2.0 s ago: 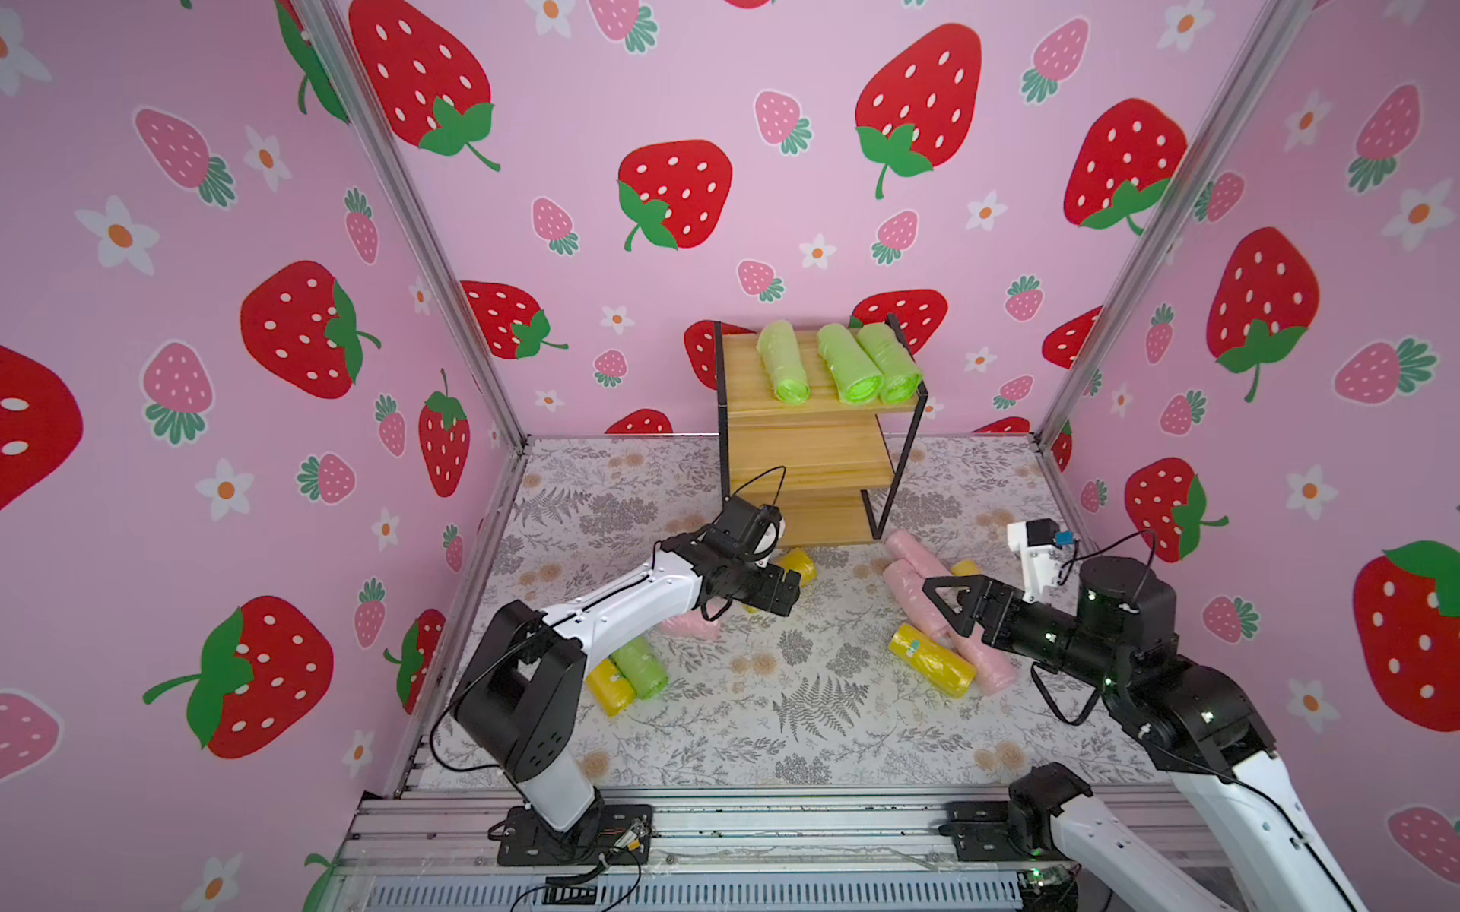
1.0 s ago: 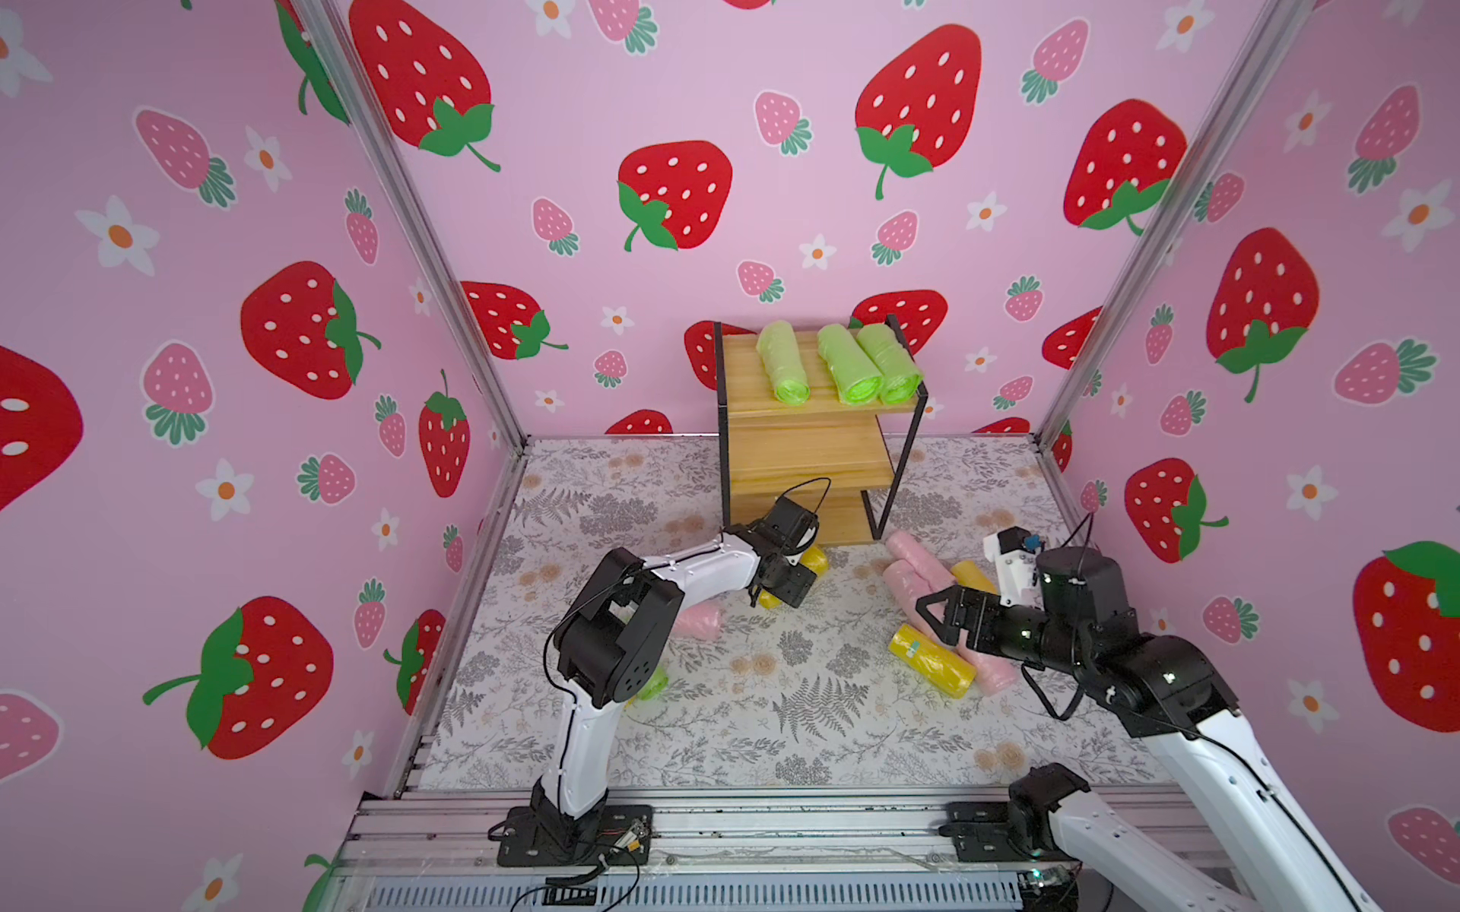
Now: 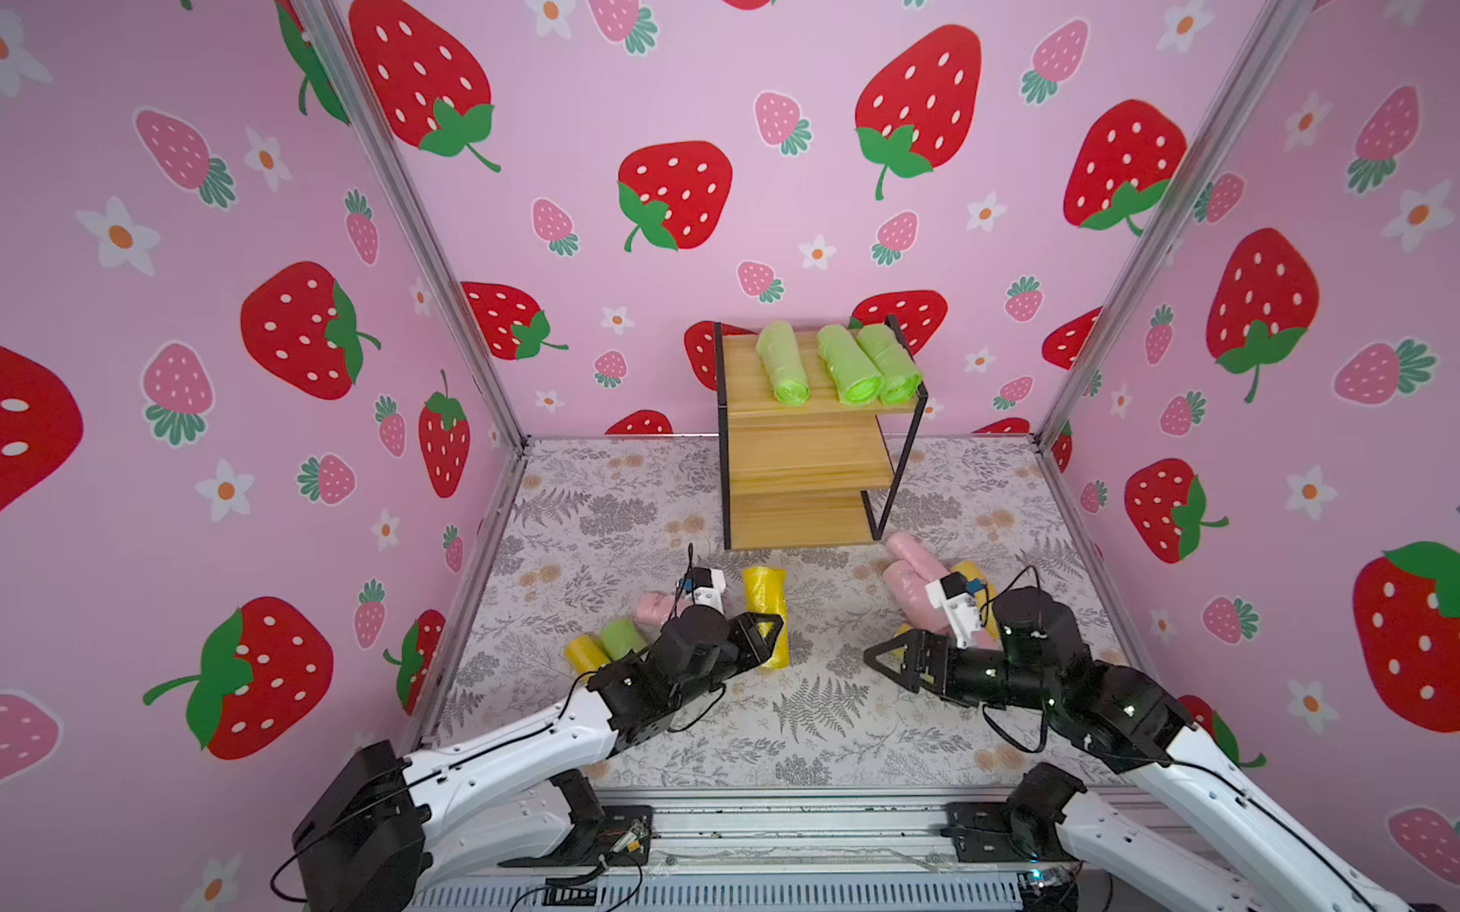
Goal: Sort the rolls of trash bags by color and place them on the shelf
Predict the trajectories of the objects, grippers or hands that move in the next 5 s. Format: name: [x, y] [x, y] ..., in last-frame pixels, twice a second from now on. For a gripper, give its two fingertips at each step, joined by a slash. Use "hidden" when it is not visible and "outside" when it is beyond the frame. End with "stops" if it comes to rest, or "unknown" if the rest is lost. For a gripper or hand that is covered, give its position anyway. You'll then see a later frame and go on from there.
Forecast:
yellow trash bag roll: [766, 616] [759, 605] [753, 595] [751, 593] [794, 584] [798, 521] [774, 481] [758, 463] [751, 454] stops
robot's left gripper: [764, 626]/[779, 619] [759, 613]/[767, 603] [765, 614]/[769, 604] [764, 608]/[766, 598] [745, 614]/[769, 587] [662, 636]/[700, 612] [649, 649]/[693, 625] [635, 649]/[678, 626] [632, 653]/[677, 631] [620, 665]/[665, 636] [602, 684]/[646, 646]
robot's right gripper: [863, 657]/[898, 671] [763, 666]/[797, 670] [759, 643]/[783, 642] [762, 636]/[773, 636] [795, 630]/[807, 631] [813, 550]/[825, 557] [772, 493]/[781, 504] [764, 467]/[770, 479] [752, 459]/[758, 472] [768, 442]/[782, 466] [775, 507]/[795, 523]

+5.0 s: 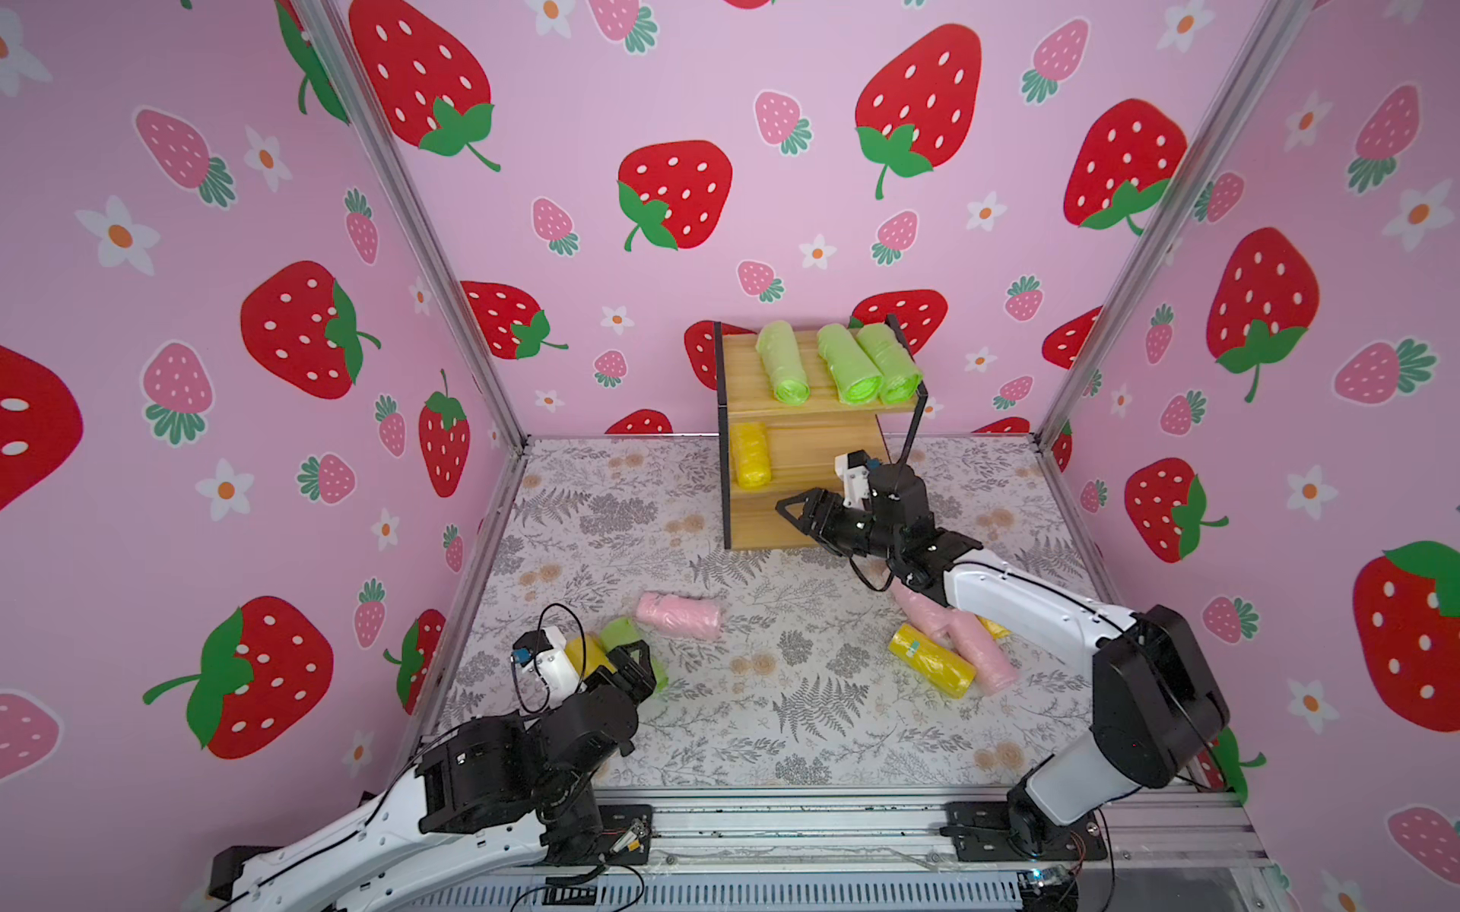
pink trash bag roll: [680, 613] [680, 613] [680, 613] [680, 613] [682, 613] [689, 635] [699, 646] [698, 655] stops
robot's left gripper: [602, 684]/[646, 646] [641, 677]/[685, 631] [669, 629]/[706, 586] [665, 635]/[699, 594] [667, 624]/[691, 598] [675, 633]/[689, 617] [690, 636]/[704, 617] [685, 653]/[695, 632] [696, 664]/[706, 643] stops
robot's right gripper: [775, 507]/[795, 523] [798, 580]/[825, 584] [863, 617]/[895, 617] [871, 641]/[906, 642] [860, 652]/[893, 653] [848, 647]/[889, 653] [753, 679]/[798, 662] [702, 693]/[747, 666] [688, 692]/[728, 668] [696, 689]/[723, 676] [705, 684]/[722, 676]

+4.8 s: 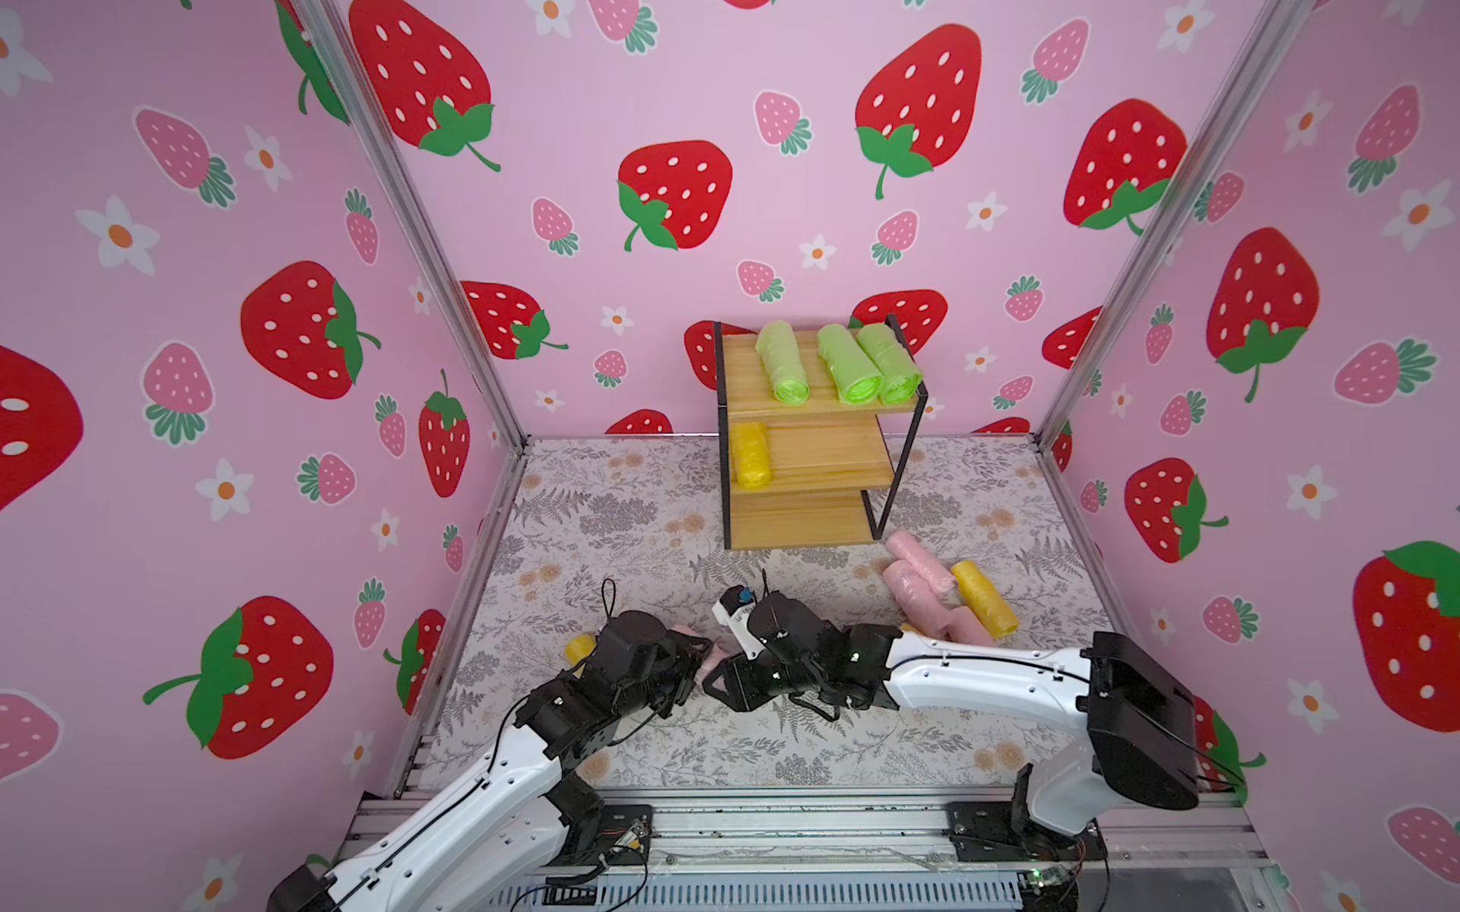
pink trash bag roll: [705, 654] [712, 654] [778, 572] [794, 510] [789, 499] [764, 532] [758, 515] [760, 507] [763, 510] stops
robot's left gripper: [702, 665]/[711, 644] [689, 683]/[707, 630] [638, 658]/[662, 605] [631, 658]/[671, 614] [629, 661]/[670, 618] [626, 671]/[670, 628] [627, 673]/[671, 630] [632, 671]/[677, 629] [643, 674]/[692, 637] [637, 674]/[690, 640] [623, 671]/[675, 635]
robot's right gripper: [704, 684]/[722, 676] [712, 676]/[728, 669] [773, 590]/[787, 589] [795, 479]/[803, 486] [784, 531]/[791, 537] [756, 559]/[763, 566] [754, 511]/[758, 520] [751, 498]/[754, 508] [758, 499]/[764, 523] [766, 512]/[779, 537] [773, 535]/[795, 554]

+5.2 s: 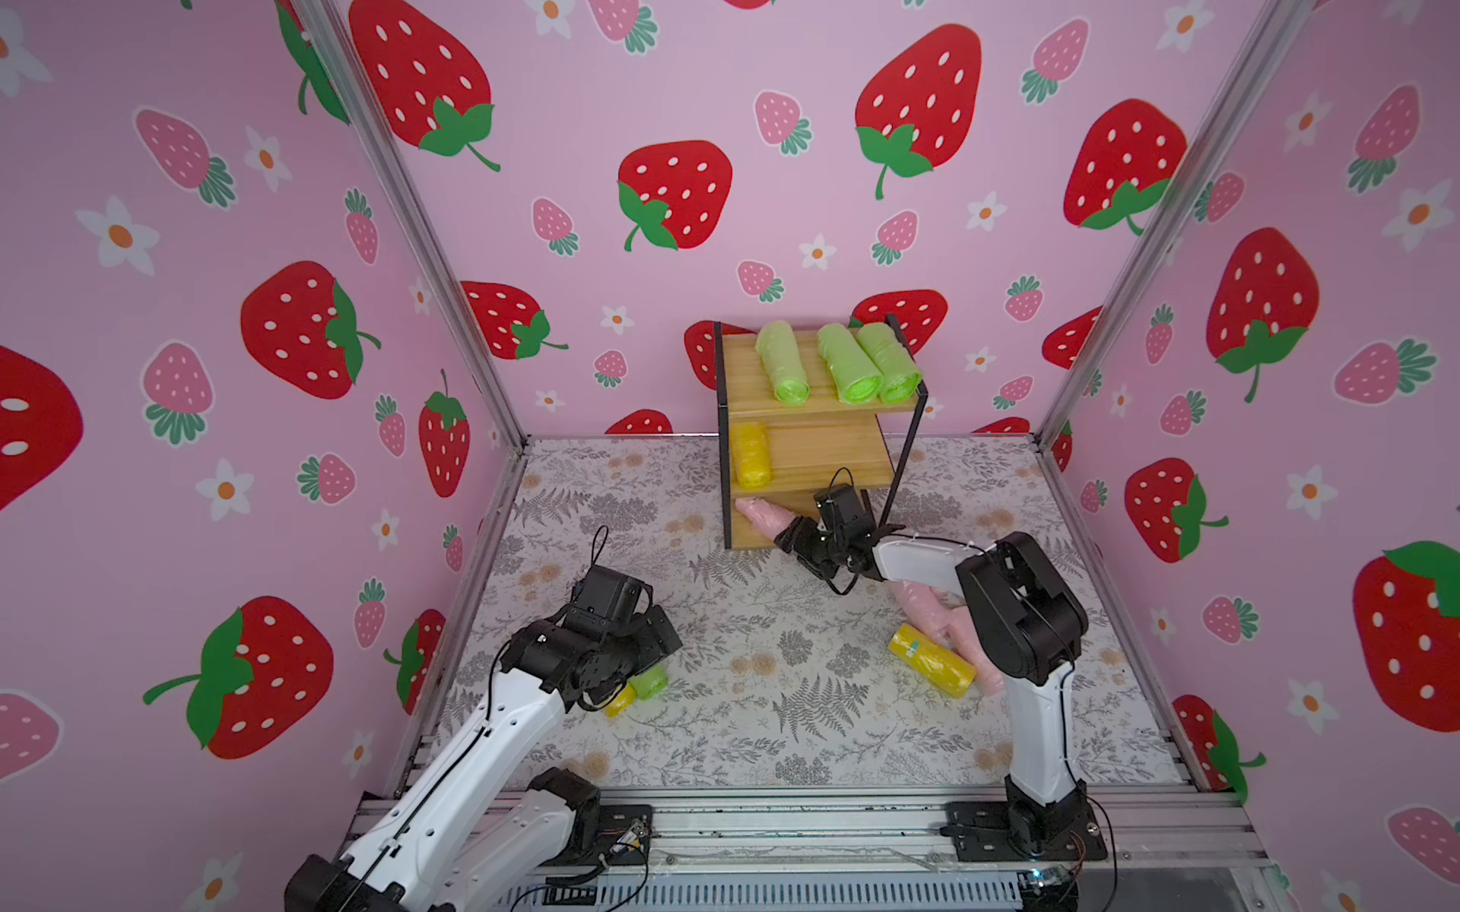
green trash bag roll: [632, 657] [632, 657] [632, 657] [634, 655] [639, 652] [657, 652] [671, 643] stops
robot's left gripper: [621, 672]/[673, 635] [610, 677]/[663, 640] [608, 655]/[655, 627] [614, 652]/[658, 631] [627, 646]/[651, 635] [649, 641]/[665, 632] [658, 632]/[672, 617] stops
robot's right gripper: [776, 540]/[799, 559] [785, 566]/[813, 584] [807, 611]/[837, 621] [811, 620]/[842, 629] [812, 626]/[844, 634] [816, 639]/[853, 647] [739, 648]/[783, 635] [677, 697]/[725, 664] [674, 679]/[724, 645] [681, 675]/[722, 646] [685, 668]/[705, 653]

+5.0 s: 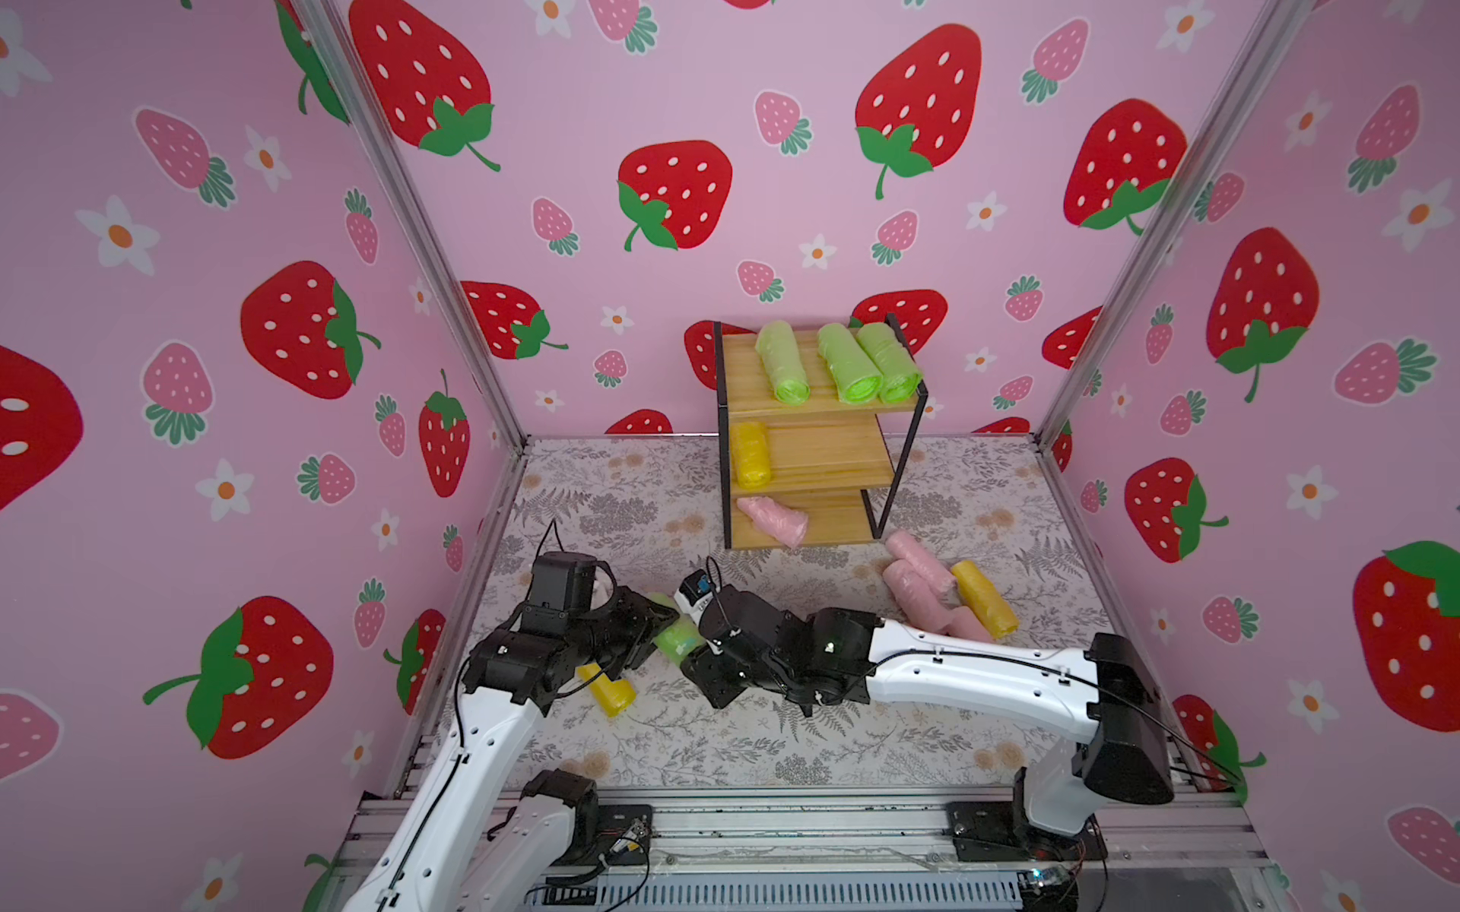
green trash bag roll: [673, 632] [744, 588] [819, 401] [835, 327] [826, 342] [808, 358] stops
robot's left gripper: [668, 632]/[677, 615] [619, 611]/[653, 562] [613, 641]/[652, 592] [615, 642]/[656, 594] [615, 653]/[658, 606] [606, 670]/[653, 623] [570, 672]/[626, 627] [558, 670]/[615, 629] [572, 686]/[621, 651] [582, 687]/[621, 660] [615, 682]/[629, 671]
robot's right gripper: [685, 668]/[705, 653] [748, 621]/[769, 610] [839, 402]/[857, 408] [827, 349]/[841, 359] [819, 352]/[832, 362] [814, 347]/[839, 367] [852, 328]/[877, 343] [879, 512]/[912, 515] [877, 591]/[911, 600] [891, 605]/[922, 613] [908, 628]/[947, 638]

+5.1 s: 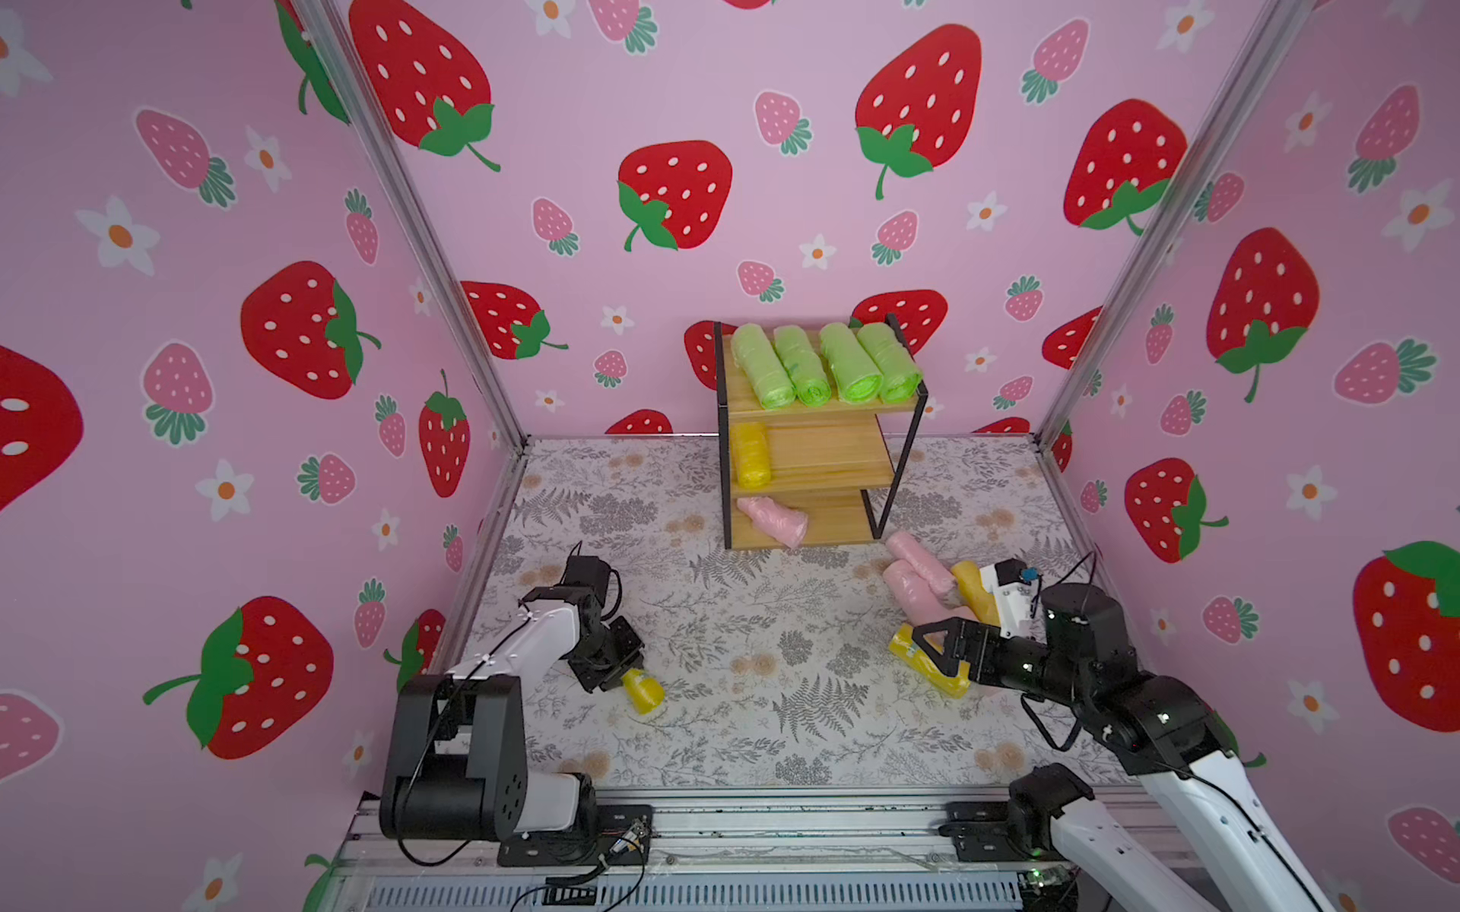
yellow trash bag roll: [630, 675] [693, 672] [714, 650] [705, 651] [708, 658] [711, 661] [749, 622] [779, 535] [786, 456] stops
robot's left gripper: [628, 681]/[643, 668] [696, 669]/[710, 656] [711, 653]/[724, 638] [704, 655]/[716, 639] [708, 661]/[718, 645] [712, 667]/[722, 650] [692, 680]/[726, 631] [657, 672]/[699, 628] [656, 679]/[701, 637] stops
robot's right gripper: [912, 634]/[954, 643] [853, 686]/[888, 682] [738, 705]/[784, 692] [705, 697]/[748, 676] [702, 696]/[742, 678] [711, 684]/[730, 675] [740, 670]/[754, 666] [807, 528]/[817, 536] [785, 455]/[791, 467] [775, 446]/[787, 469] [789, 456]/[805, 480]

